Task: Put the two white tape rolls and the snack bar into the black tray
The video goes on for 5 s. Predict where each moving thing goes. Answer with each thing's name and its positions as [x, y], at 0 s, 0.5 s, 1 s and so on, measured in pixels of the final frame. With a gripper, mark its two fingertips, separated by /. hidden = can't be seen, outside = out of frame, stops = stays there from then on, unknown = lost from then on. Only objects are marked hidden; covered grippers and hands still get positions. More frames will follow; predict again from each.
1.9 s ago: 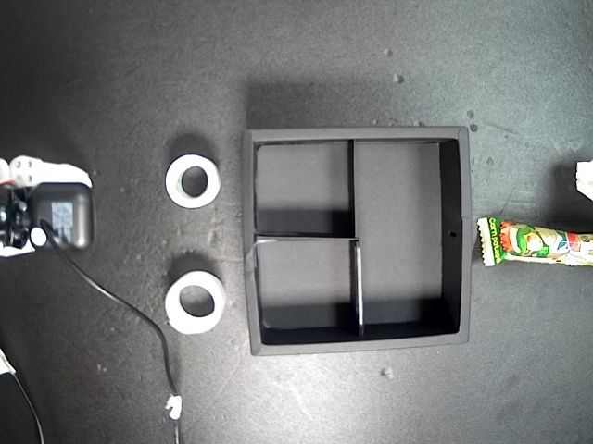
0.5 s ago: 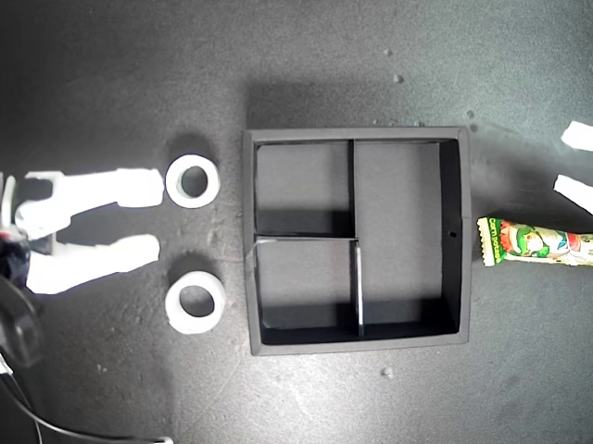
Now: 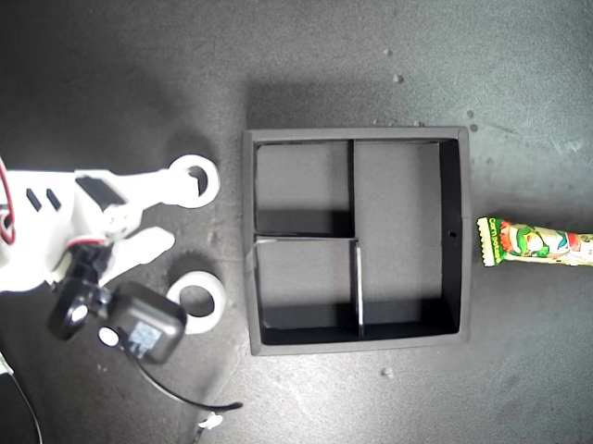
small white tape roll: [193, 181] [193, 181] [193, 181] [194, 181] [188, 179] [182, 187] [219, 220] [256, 250] [286, 266] [295, 271] [304, 273]
green wrapped snack bar: [556, 245] [556, 245] [556, 245] [556, 245] [556, 245] [556, 245] [559, 242] [562, 237] [564, 221] [562, 208] [558, 195]
left gripper: [197, 190]/[173, 240] [194, 179]/[170, 228] [199, 176]/[176, 224] [203, 178]/[181, 223] [198, 179]/[180, 220] [186, 190]/[180, 215] [219, 224]/[211, 250] [254, 254]/[243, 282] [289, 269]/[277, 296] [299, 273]/[285, 298] [309, 275]/[295, 300]
right gripper: outside [522, 241]/[553, 292] [534, 227]/[562, 281] [547, 220]/[574, 278] [557, 218]/[582, 279] [555, 220]/[573, 281] [556, 218]/[569, 266] [559, 213]/[566, 250] [563, 194]/[566, 231] [552, 181]/[554, 223] [547, 173]/[552, 210]

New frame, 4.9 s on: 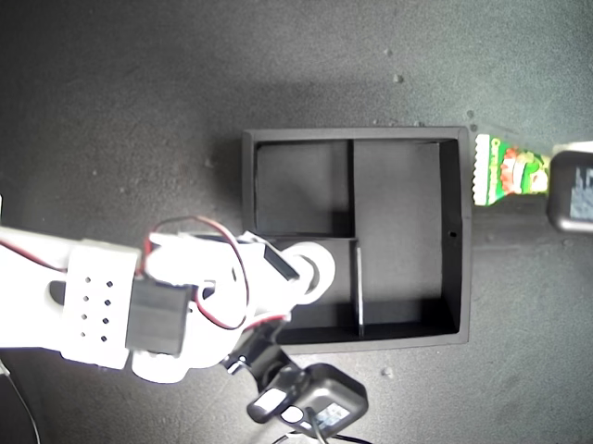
small white tape roll: [305, 273] [301, 272] [303, 277] [305, 283] [305, 288] stops
large white tape roll: [196, 302] [196, 302] [196, 302] [196, 302] [196, 302] [196, 302] [196, 302] [196, 302] [196, 302] [192, 294] [200, 279]
green wrapped snack bar: [564, 176] [534, 273] [477, 259] [421, 245] [407, 239] stops
left gripper: [309, 276]/[296, 300] [307, 275]/[293, 299] [309, 279]/[295, 303] [312, 284]/[298, 308] [317, 280]/[298, 316] [319, 272]/[295, 318] [265, 262]/[244, 312] [194, 273]/[174, 323] [197, 302]/[180, 346] [192, 289]/[181, 327] [199, 271]/[193, 306]
right gripper: [553, 153]/[555, 190] [524, 255]/[541, 290] [476, 268]/[487, 289] [428, 281]/[433, 288] [424, 281]/[423, 285] [474, 227]/[483, 243] outside outside outside outside outside

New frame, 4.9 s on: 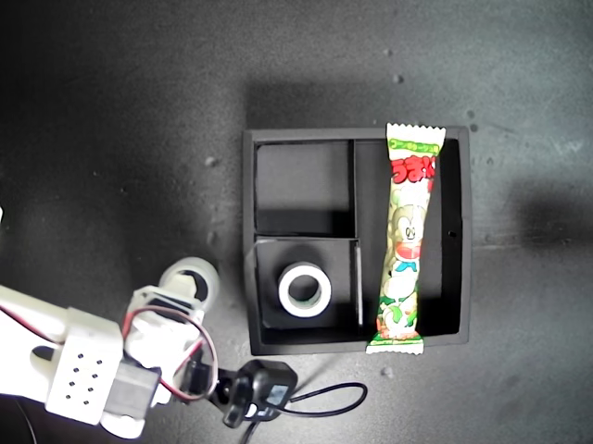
large white tape roll: [189, 288] [230, 257] [271, 221] [295, 196] [301, 203] stops
left gripper: [188, 278]/[183, 314] [231, 251]/[224, 284] [275, 218]/[266, 249] [313, 182]/[294, 220] [293, 167]/[270, 215] [188, 157]/[173, 195] [111, 157]/[110, 179] [111, 155]/[112, 176] [104, 166]/[104, 187] [95, 179]/[95, 199] [93, 179]/[93, 198]
right gripper: outside outside outside outside outside outside [573, 186]/[572, 203] [571, 180]/[570, 197] [578, 182]/[576, 199] [584, 185]/[583, 202] [585, 190]/[585, 207]

